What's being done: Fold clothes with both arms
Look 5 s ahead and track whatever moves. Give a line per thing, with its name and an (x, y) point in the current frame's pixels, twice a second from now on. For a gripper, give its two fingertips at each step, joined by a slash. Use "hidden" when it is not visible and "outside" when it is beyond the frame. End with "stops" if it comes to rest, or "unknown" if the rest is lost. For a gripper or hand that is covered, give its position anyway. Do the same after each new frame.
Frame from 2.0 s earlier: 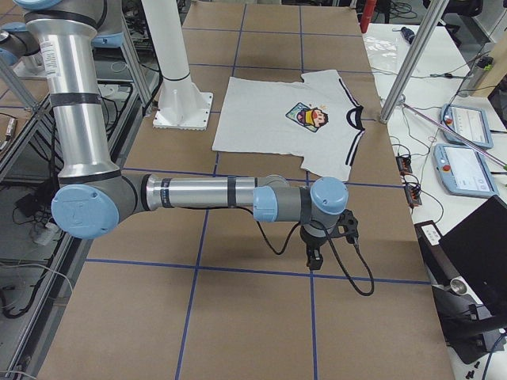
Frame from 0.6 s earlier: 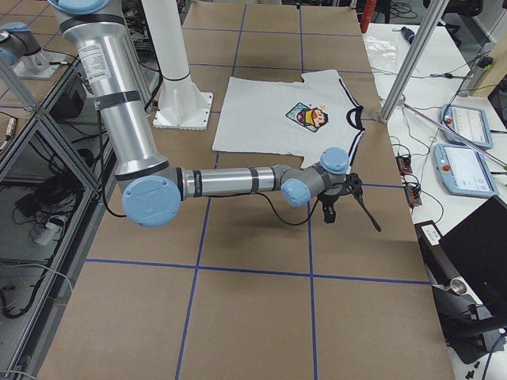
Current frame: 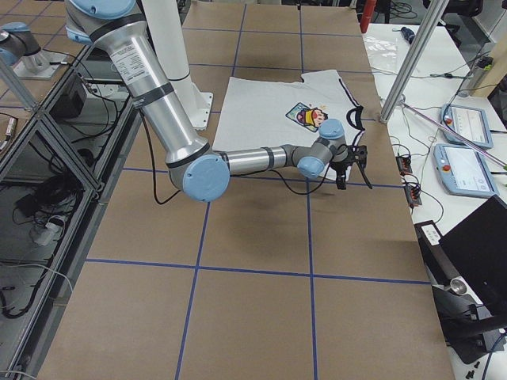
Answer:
robot's left gripper: (310, 7)/(299, 11) (311, 8)/(300, 13) (311, 8)/(300, 13) (310, 8)/(299, 13) (308, 8)/(297, 13) (307, 8)/(297, 13) (308, 9)/(299, 14) (312, 20)/(307, 25) (321, 48)/(320, 53) (334, 61)/(336, 65) (334, 68)/(336, 72)
robot's right gripper: (345, 171)/(344, 188) (351, 171)/(347, 186) (348, 179)/(346, 184) (347, 163)/(347, 163) (343, 133)/(343, 133) (351, 136)/(350, 136) (347, 121)/(343, 132) (339, 119)/(334, 136) (322, 117)/(316, 136) (314, 118)/(309, 137) (314, 119)/(308, 139)

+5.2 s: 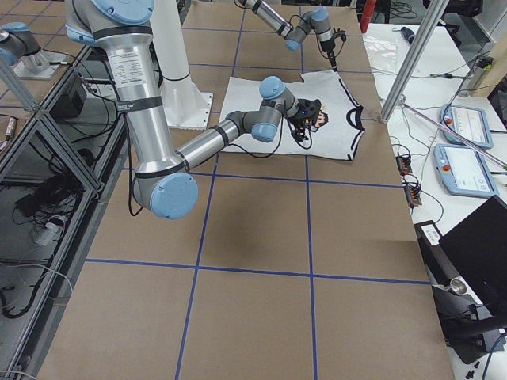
robot's left gripper: (334, 69)/(335, 73) (334, 70)/(335, 73) (337, 72)/(337, 72) (342, 73)/(342, 73) (342, 86)/(342, 86) (343, 85)/(343, 88) (307, 75)/(307, 74) (292, 66)/(291, 63) stops
robot's right gripper: (313, 119)/(307, 139) (311, 120)/(305, 140) (310, 122)/(305, 142) (310, 122)/(305, 142) (311, 121)/(305, 141) (309, 120)/(304, 140) (277, 116)/(268, 133) (241, 123)/(229, 137) (229, 130)/(216, 142) (221, 138)/(209, 148) (219, 143)/(209, 151)

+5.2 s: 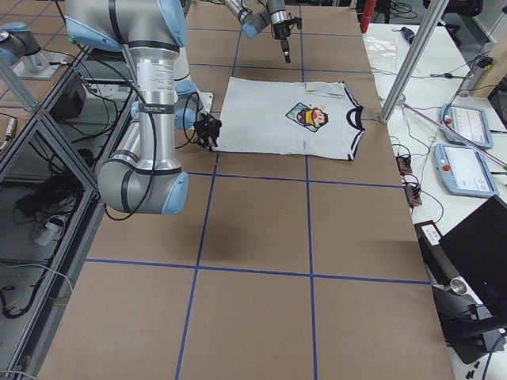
white printed T-shirt: (288, 119) (289, 118) (289, 118) (289, 117) (289, 117) (289, 117) (289, 117) (285, 116) (285, 115) (293, 115) (302, 115)
robot's left gripper: (289, 64)/(288, 62) (284, 69)/(285, 67) (256, 67)/(258, 68) (238, 71)/(242, 75) (232, 76)/(236, 80) (231, 80)/(233, 83) (231, 80)/(233, 83) (227, 79)/(227, 79) (217, 70)/(217, 70) (246, 59)/(247, 59) (285, 65)/(285, 65)
robot's right gripper: (217, 146)/(211, 151) (213, 147)/(213, 147) (213, 138)/(212, 139) (213, 137)/(213, 137) (213, 138)/(212, 138) (212, 138)/(212, 138) (212, 137)/(212, 137) (213, 135)/(212, 135) (213, 127)/(212, 127) (246, 119)/(246, 119) (294, 130)/(294, 131)

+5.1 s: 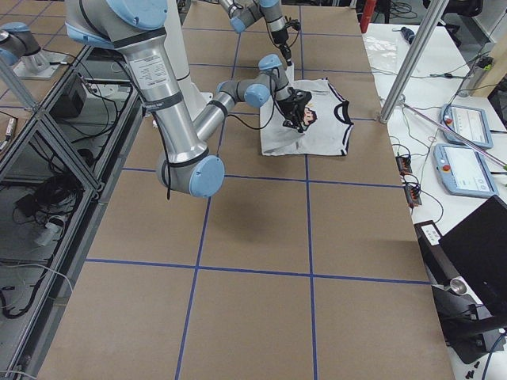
white printed T-shirt: (303, 115) (307, 116) (310, 117) (310, 117) (310, 117) (311, 117) (311, 117) (311, 117) (311, 117) (297, 120) (274, 126)
robot's left gripper: (290, 66)/(290, 66) (311, 70)/(311, 70) (317, 74)/(317, 75) (325, 69)/(326, 70) (323, 65)/(327, 68) (321, 66)/(324, 67) (321, 65)/(324, 66) (321, 65)/(324, 66) (320, 64)/(323, 65) (319, 63)/(322, 63) (305, 61)/(308, 58)
robot's right gripper: (301, 132)/(301, 132) (333, 140)/(333, 140) (340, 148)/(340, 148) (344, 144)/(341, 149) (330, 129)/(321, 143) (299, 137)/(288, 151) (289, 142)/(278, 156) (287, 146)/(277, 157) (283, 151)/(279, 155) (277, 148)/(276, 148) (237, 131)/(237, 132)

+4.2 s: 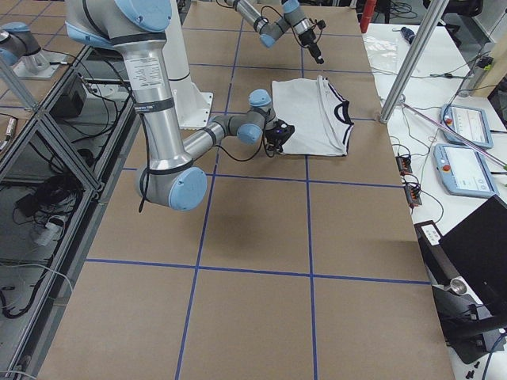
white printed T-shirt: (311, 117) (287, 123) (263, 129) (248, 131) (243, 131) (243, 131) (243, 131) (243, 131) (243, 131) (244, 131) (262, 121)
robot's left gripper: (320, 64)/(323, 64) (316, 60)/(319, 59) (292, 62)/(295, 58) (269, 68)/(274, 66) (253, 76)/(259, 80) (252, 83)/(257, 89) (253, 86)/(257, 91) (254, 87)/(257, 92) (254, 89)/(258, 93) (258, 91)/(258, 91) (281, 81)/(281, 81)
robot's right gripper: (281, 151)/(281, 152) (263, 141)/(263, 141) (213, 125)/(212, 125) (193, 119)/(188, 122) (241, 119)/(227, 130) (272, 121)/(257, 134) (275, 124)/(260, 137) stops

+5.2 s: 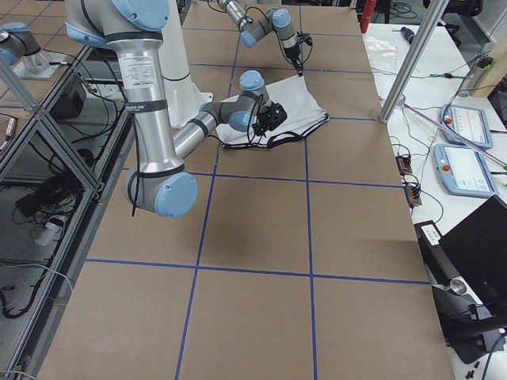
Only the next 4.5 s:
white printed T-shirt: (273, 115) (278, 114) (283, 114) (289, 113) stops
robot's left gripper: (300, 76)/(301, 77) (332, 80)/(332, 80) (330, 76)/(333, 78) (318, 70)/(322, 72) (315, 69)/(319, 71) stops
robot's right gripper: (280, 123)/(266, 136) (282, 121)/(268, 135) (279, 116)/(266, 130) (266, 111)/(261, 125) (255, 115)/(259, 125) (248, 117)/(256, 126) (244, 117)/(252, 126) (243, 120)/(251, 129) (247, 132)/(256, 140) (249, 138)/(258, 146)

